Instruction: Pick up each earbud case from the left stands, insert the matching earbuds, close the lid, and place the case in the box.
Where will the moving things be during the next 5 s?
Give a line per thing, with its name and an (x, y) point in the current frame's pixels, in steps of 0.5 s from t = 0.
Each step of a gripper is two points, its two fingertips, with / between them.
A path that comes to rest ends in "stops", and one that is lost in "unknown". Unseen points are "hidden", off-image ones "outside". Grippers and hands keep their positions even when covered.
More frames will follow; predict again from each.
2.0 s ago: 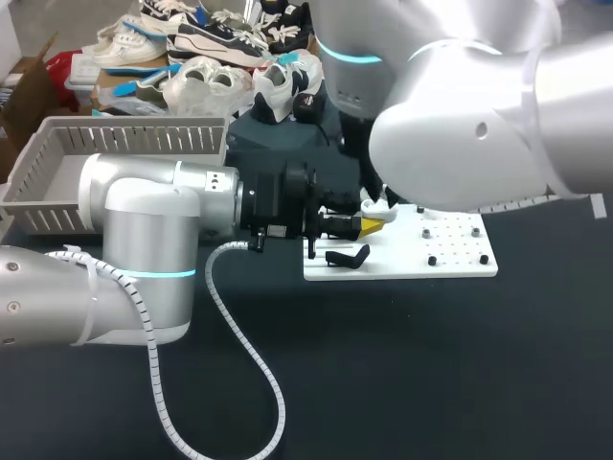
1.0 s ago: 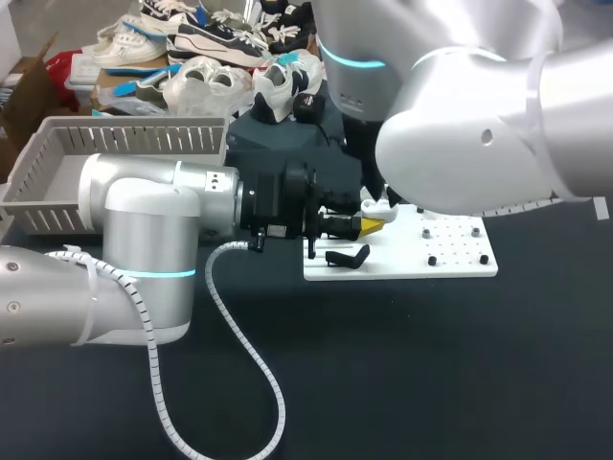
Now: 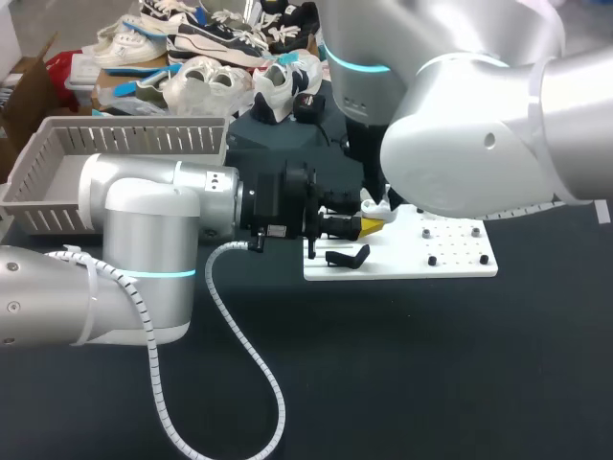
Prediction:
robot's right gripper: (386, 203)/(396, 207) (385, 206)/(394, 210) (382, 202)/(396, 208) (384, 196)/(392, 199) (400, 196)/(408, 199) (454, 211)/(467, 214) (457, 205)/(475, 209) (450, 201)/(477, 209) (439, 200)/(488, 214) stops

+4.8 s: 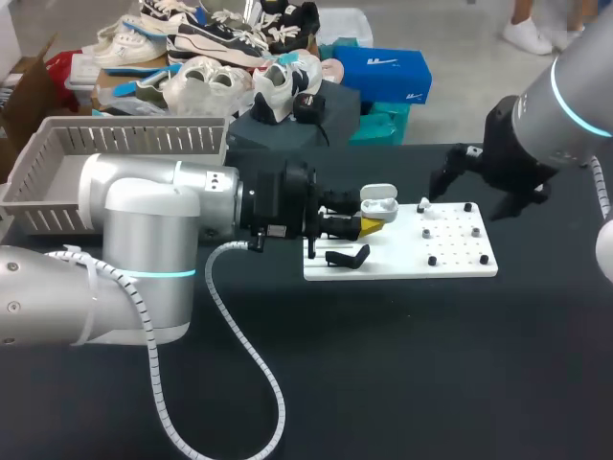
robot's right gripper: (436, 199)/(491, 215) (436, 199)/(491, 215) (437, 199)/(492, 216) (428, 195)/(480, 210) (414, 198)/(463, 212) (408, 198)/(451, 211) (417, 202)/(439, 209) (416, 204)/(438, 212) (416, 205)/(435, 212) (417, 206)/(433, 212) (418, 207)/(429, 211)

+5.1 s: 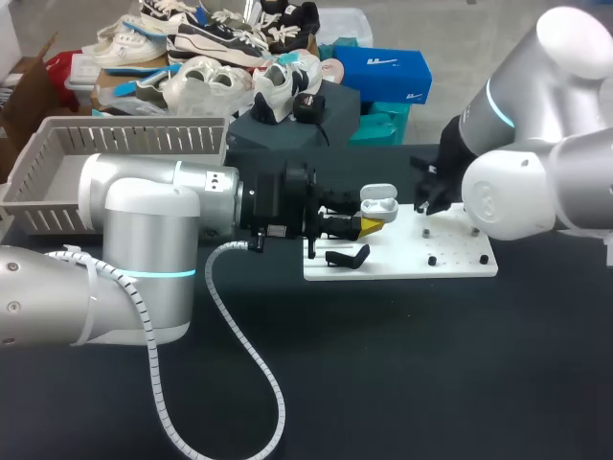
white earbud: (423, 205) (425, 198) (440, 191) (436, 191) (414, 195) (393, 198) (386, 199) (379, 200) (373, 202) stops
robot's right gripper: (419, 207)/(428, 211) (420, 206)/(428, 209) (432, 189)/(440, 192) (452, 207)/(462, 209) (420, 213)/(431, 211) (395, 196)/(403, 191) (384, 193)/(391, 189) (377, 196)/(383, 192) (373, 200)/(379, 196) stops

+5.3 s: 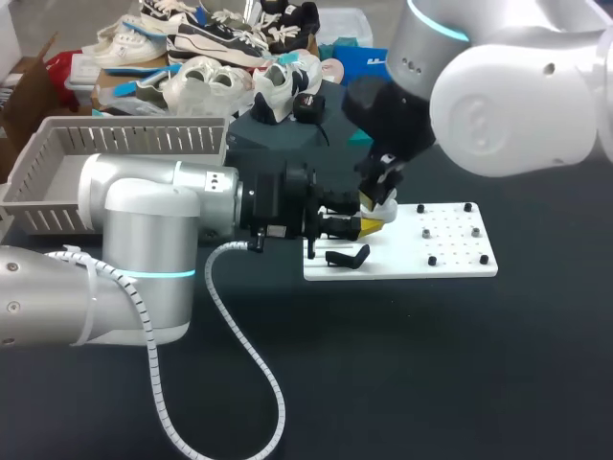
white earbud case: (379, 204) (379, 204) (379, 204) (379, 204) (379, 205) (379, 209) (358, 184) (303, 153) (236, 139) (189, 142) (179, 148)
robot's left gripper: (381, 208)/(382, 223) (382, 208)/(383, 223) (382, 208)/(383, 223) (382, 208)/(383, 223) (382, 209)/(383, 224) (382, 208)/(383, 223) (371, 187)/(372, 202) (305, 143)/(308, 158) (229, 135)/(235, 149) (183, 144)/(191, 156) (176, 151)/(185, 163)
robot's right gripper: (370, 205)/(377, 201) (364, 206)/(379, 196) (375, 179)/(390, 169) (380, 177)/(392, 170) (379, 182)/(390, 176) (382, 189)/(394, 183) (394, 185)/(407, 179) (415, 190)/(430, 185) (414, 187)/(430, 185) (408, 192)/(423, 190) (406, 194)/(420, 193)

